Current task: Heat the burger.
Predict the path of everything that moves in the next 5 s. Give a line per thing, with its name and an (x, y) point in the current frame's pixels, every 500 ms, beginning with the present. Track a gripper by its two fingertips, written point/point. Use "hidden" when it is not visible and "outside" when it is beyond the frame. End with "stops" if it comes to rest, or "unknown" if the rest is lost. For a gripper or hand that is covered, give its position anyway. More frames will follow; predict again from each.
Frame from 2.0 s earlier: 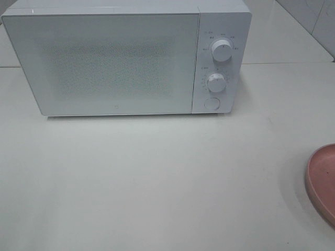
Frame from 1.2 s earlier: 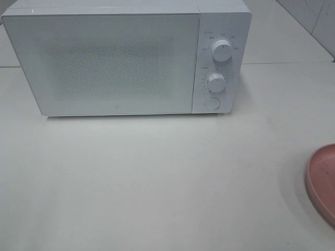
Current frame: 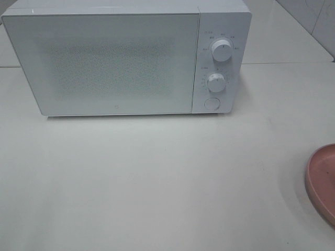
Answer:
black robot gripper: outside outside (316, 59)/(322, 54) (294, 75)/(300, 71) (262, 90)/(267, 88) (234, 101)/(239, 99) (227, 101)/(232, 99) (236, 97)/(241, 97) (236, 106)/(239, 109) (236, 116)/(237, 121) (227, 115)/(228, 121)

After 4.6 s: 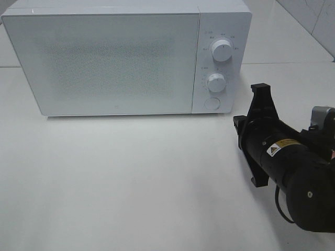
white microwave door: (108, 66) (108, 66) (108, 66) (108, 66) (108, 66) (108, 66) (108, 66) (104, 76) (80, 102) (50, 121) (36, 128)
black robot gripper: (236, 118)/(237, 124) (225, 114)/(226, 121) (216, 111)/(217, 117) (212, 107)/(213, 113) (212, 103)/(213, 109) (212, 101)/(213, 107) (210, 100)/(211, 106) stops

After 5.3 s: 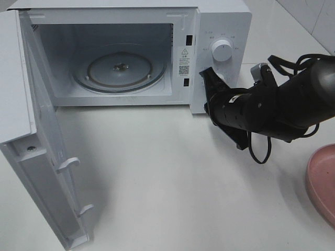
pink plate: (334, 188) (334, 188) (334, 188) (334, 188) (334, 188) (334, 188) (334, 188) (334, 188) (334, 188) (334, 187) (334, 180)
black robot gripper: (206, 105)/(208, 110) (196, 133)/(202, 135) (220, 154)/(228, 154) (252, 165)/(268, 163) (285, 176)/(309, 171) (297, 190)/(320, 184) (288, 200)/(313, 193) (292, 201)/(312, 196) (301, 200)/(314, 196) (310, 199)/(318, 196) (325, 198)/(330, 195)

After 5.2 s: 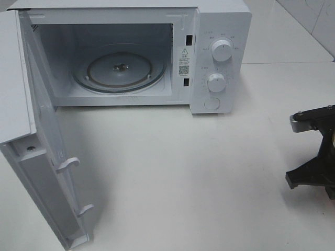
pink plate: (334, 178) hidden hidden hidden (334, 161) (334, 160) (326, 150) (295, 138) (259, 128) (231, 128) (210, 125)
burger: hidden hidden hidden hidden hidden hidden (334, 133) (304, 118) (264, 103) (232, 99) (209, 92)
black robot gripper: (331, 197)/(334, 194) (330, 197)/(334, 196) (328, 196)/(333, 197) (327, 196)/(332, 199) (334, 191)/(334, 197) (334, 189)/(334, 197) (334, 178)/(334, 186) (316, 167)/(316, 176) (290, 158)/(290, 168) (265, 157)/(266, 166) (246, 152)/(248, 161)

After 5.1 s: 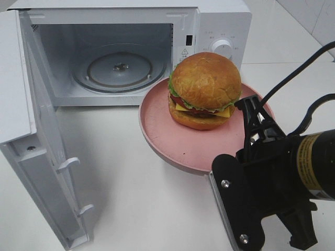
pink plate: (206, 124) (202, 128) (198, 133) (184, 128) (169, 121) (143, 112) (124, 99) (117, 91) (112, 86) (108, 78) (109, 69)
burger: (204, 91) (199, 96) (194, 101) (182, 97) (167, 92) (145, 84) (129, 73) (122, 67) (116, 63) (109, 56) (111, 48)
black robot gripper: (242, 152)/(244, 161) (245, 152)/(247, 161) (248, 153)/(249, 161) (232, 146)/(233, 155) (212, 138)/(213, 147) (182, 128)/(183, 136) (158, 114)/(160, 121) (145, 106)/(146, 114) (133, 102)/(135, 109) (123, 95)/(123, 102) (117, 85)/(118, 91)

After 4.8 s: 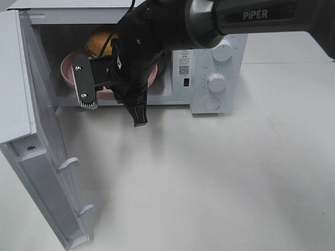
pink plate: (108, 72) (110, 63) (116, 67) (114, 60) (114, 63) (114, 68) stops
burger: (109, 50) (113, 44) (117, 48) (117, 42) (117, 45) (116, 49) stops
black robot gripper: (119, 89)/(119, 96) (115, 78)/(116, 85) (119, 81)/(119, 87) (118, 74)/(119, 81) (119, 74)/(119, 82) (119, 74)/(120, 91) (120, 71)/(121, 96) (126, 75)/(129, 108) (143, 82)/(146, 118) (176, 96)/(175, 137) (210, 115)/(198, 158)

